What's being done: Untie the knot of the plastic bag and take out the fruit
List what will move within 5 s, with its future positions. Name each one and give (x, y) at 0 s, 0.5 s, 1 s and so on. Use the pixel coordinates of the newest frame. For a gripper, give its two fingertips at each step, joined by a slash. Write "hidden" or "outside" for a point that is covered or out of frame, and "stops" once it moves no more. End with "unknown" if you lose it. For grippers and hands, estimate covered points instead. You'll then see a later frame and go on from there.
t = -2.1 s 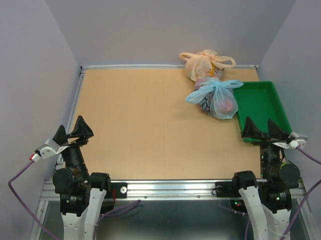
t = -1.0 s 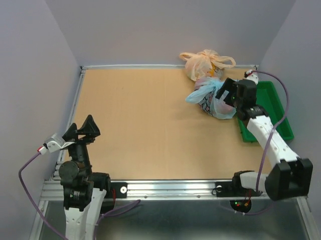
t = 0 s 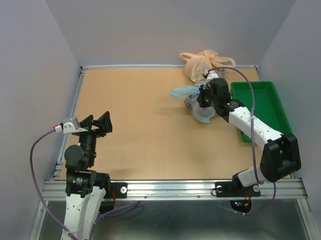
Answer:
light blue printed plastic bag: (200, 101) (169, 134) (181, 132) (181, 132) (181, 132) (180, 132) (173, 127) (161, 122) (156, 122) (152, 120) (152, 118)
robot's left gripper: (92, 114)/(107, 111) (103, 108)/(118, 106) (114, 106)/(128, 105) (150, 109)/(164, 111) (170, 111)/(183, 113) (180, 117)/(180, 117) (156, 96)/(156, 96) (137, 96)/(137, 96) (136, 94)/(136, 94) (127, 92)/(127, 92) (112, 95)/(112, 95)
robot's right gripper: (195, 99)/(195, 99) (162, 140)/(162, 140) (194, 133)/(195, 133) (198, 134)/(199, 134) (196, 134)/(197, 134) (196, 135)/(196, 135) (198, 133)/(198, 133) (186, 132)/(198, 127) (163, 123)/(172, 113) (172, 114)/(172, 114) (189, 113)/(189, 113)

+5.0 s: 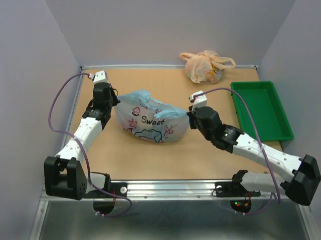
light blue printed plastic bag: (151, 118) (149, 119) (150, 119) (151, 119) (155, 118) (159, 119) (160, 118) (155, 114) (153, 102) (151, 104) (149, 109)
robot's left gripper: (113, 95)/(113, 95) (107, 90)/(122, 87) (118, 100)/(136, 100) (117, 104)/(134, 104) (128, 108)/(145, 109) (127, 104)/(144, 102) (126, 104)/(142, 100) (110, 100)/(117, 96) (116, 71)/(116, 71) (115, 100)/(115, 100) (109, 98)/(109, 98)
robot's right gripper: (190, 113)/(190, 113) (176, 119)/(190, 110) (161, 116)/(174, 103) (164, 114)/(170, 106) (177, 103)/(177, 103) (175, 108)/(175, 108) (176, 109)/(176, 109) (184, 108)/(184, 108) (190, 84)/(190, 84) (182, 110)/(195, 103) (170, 85)/(184, 74)

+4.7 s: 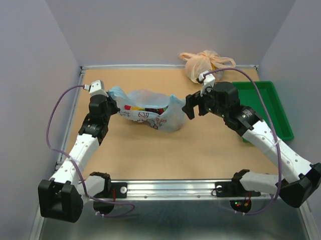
light blue printed plastic bag: (149, 109) (149, 109) (146, 110) (147, 115) (147, 117) (146, 116) (150, 113) (150, 112) (149, 114) (153, 118) (152, 119)
bunch of dark red grapes: (151, 112) hidden (148, 113) (147, 116) (147, 118) (147, 116) (146, 113) (146, 111) (147, 113) (148, 117) (148, 117)
round yellow fruit: (137, 112) hidden (137, 114) (136, 117) (135, 118) stops
red and green dragon fruit: (161, 111) (156, 106) hidden hidden hidden hidden (157, 105) (157, 106) (158, 108) (161, 109) (161, 109)
robot's left gripper: (114, 101)/(114, 101) (109, 99)/(109, 99) (107, 99)/(107, 99) (112, 102)/(112, 102) (112, 103)/(112, 103) (113, 104)/(113, 104) (117, 107)/(119, 107) (108, 108)/(123, 105) (111, 111)/(126, 109) (115, 111)/(124, 110) (117, 112)/(123, 111)
robot's right gripper: (181, 108)/(196, 99) (159, 84)/(171, 73) (158, 130)/(166, 118) (166, 140)/(177, 129) (149, 119)/(160, 107) (151, 114)/(152, 114) (161, 92)/(161, 92) (157, 98)/(170, 94) (162, 115)/(176, 110) (179, 133)/(193, 129) (164, 117)/(177, 110)

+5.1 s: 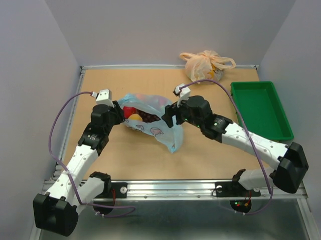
bunch of dark red grapes: (148, 116) (148, 116) (147, 117) (147, 117) (147, 117) (147, 118) (148, 118) (147, 117) (146, 114) (170, 100) (238, 83)
robot's right gripper: (161, 118)/(172, 109) (145, 124)/(148, 121) (142, 139)/(144, 136) (153, 123)/(156, 119) (152, 109)/(160, 104) (143, 125)/(153, 115) (148, 118)/(150, 116) (148, 119)/(149, 118) (146, 115)/(147, 114) (173, 98)/(175, 97) (241, 82)/(242, 83)

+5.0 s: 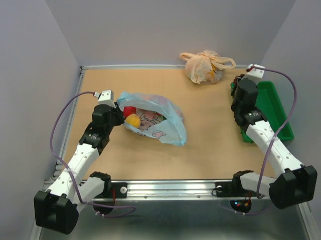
bunch of dark red grapes: (238, 83) hidden hidden (247, 100) stops
round yellow fruit: (133, 121) (134, 120) (135, 120) (135, 120) (135, 121) (135, 122) (134, 122) (135, 123) (140, 125) (145, 120) hidden
red apple: (129, 111) (129, 111) (129, 111) (129, 111) (131, 113) (132, 115) stops
orange fruit: (145, 101) (143, 106) (142, 108) (142, 109) (142, 110) hidden hidden hidden hidden hidden (141, 111)
robot's left gripper: (119, 113)/(123, 112) (120, 112)/(123, 112) (120, 112)/(123, 112) (120, 112)/(123, 111) (123, 118)/(126, 117) (125, 121)/(128, 120) stops
robot's right gripper: (241, 82)/(243, 83) (253, 96)/(259, 100) (245, 82)/(259, 91) (179, 94)/(193, 90) (149, 122)/(156, 116) (148, 142)/(155, 135) (133, 127)/(147, 122) (127, 121)/(141, 120) (130, 123)/(141, 122) (137, 124)/(148, 119) (185, 91)/(199, 91)

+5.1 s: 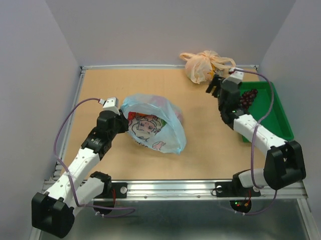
light blue printed plastic bag: (154, 123) (154, 123) (154, 123) (154, 123) (154, 123) (154, 123) (161, 116) (165, 118) (165, 119) (163, 120) (160, 122)
orange fruit: (141, 111) (141, 111) (141, 111) (141, 111) (141, 111) (141, 111) (147, 112) (148, 114) (149, 115) (148, 115) hidden
red and green dragon fruit: (162, 118) (162, 118) (162, 118) (162, 118) (162, 118) hidden (164, 113) hidden hidden hidden (151, 116)
robot's left gripper: (125, 121)/(128, 121) (125, 121)/(128, 120) (126, 120)/(129, 120) (126, 120)/(129, 120) (126, 119)/(129, 119) (126, 119)/(129, 119) (129, 120)/(132, 119) (139, 124)/(141, 124) (145, 125)/(147, 125) (143, 126)/(145, 125) (139, 124)/(141, 124)
robot's right gripper: (211, 82)/(224, 86) (260, 82)/(270, 91) (261, 88)/(272, 99) (246, 71)/(261, 80) (158, 99)/(172, 94) (147, 128)/(156, 123) (171, 120)/(185, 118) (162, 118)/(175, 114) (163, 119)/(172, 116) (164, 118)/(164, 118) (156, 124)/(156, 124)

